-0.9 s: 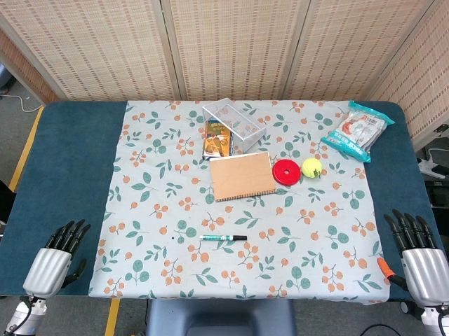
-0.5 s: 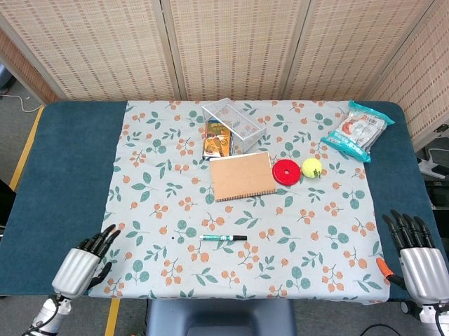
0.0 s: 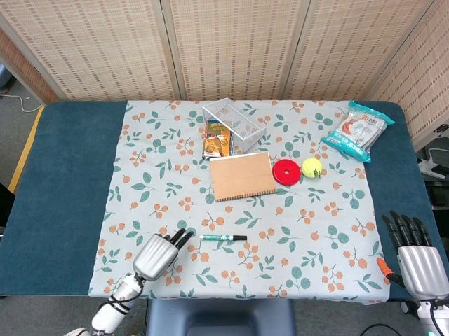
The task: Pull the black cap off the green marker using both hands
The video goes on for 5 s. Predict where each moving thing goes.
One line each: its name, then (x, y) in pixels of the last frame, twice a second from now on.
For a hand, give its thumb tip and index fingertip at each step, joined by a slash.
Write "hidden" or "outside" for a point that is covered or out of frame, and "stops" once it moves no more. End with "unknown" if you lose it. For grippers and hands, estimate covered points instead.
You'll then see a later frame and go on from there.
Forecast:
green marker: (220, 238) (220, 238) (219, 241) (220, 241) (224, 237) (228, 236) (231, 239) (233, 241) stops
black marker cap: (240, 238) (240, 238) (239, 242) (240, 243) (246, 238) (251, 237) (254, 240) (256, 242) stops
left robot hand: (175, 257)/(193, 232) (212, 247)/(220, 237) (214, 247)/(221, 238) (216, 246)/(222, 236) (219, 241)/(225, 231) (222, 241)/(229, 231) (225, 244)/(231, 233) (228, 246)/(234, 235) stops
right robot hand: (378, 259)/(382, 216) (380, 258)/(384, 215) (379, 259)/(384, 216) (366, 257)/(370, 215) (320, 250)/(318, 217) (274, 245)/(270, 226) (257, 245)/(256, 234) stops

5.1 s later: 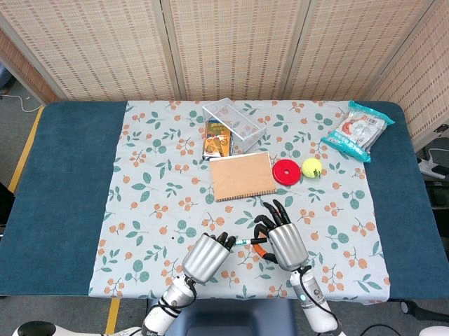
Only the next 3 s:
green marker: (236, 243) (236, 244) (224, 236) (215, 237) stops
black marker cap: (259, 241) (260, 243) (274, 239) (279, 245) (272, 221) stops
left robot hand: (229, 248)/(235, 238) (228, 249)/(234, 238) (217, 242)/(223, 231) (207, 242)/(214, 231) (208, 246)/(217, 230) (199, 253)/(217, 224) (161, 259)/(176, 227)
right robot hand: (254, 245)/(255, 237) (255, 247)/(257, 239) (269, 243)/(271, 235) (276, 249)/(276, 240) (282, 242)/(273, 224) (310, 253)/(304, 214) (366, 264)/(368, 221)

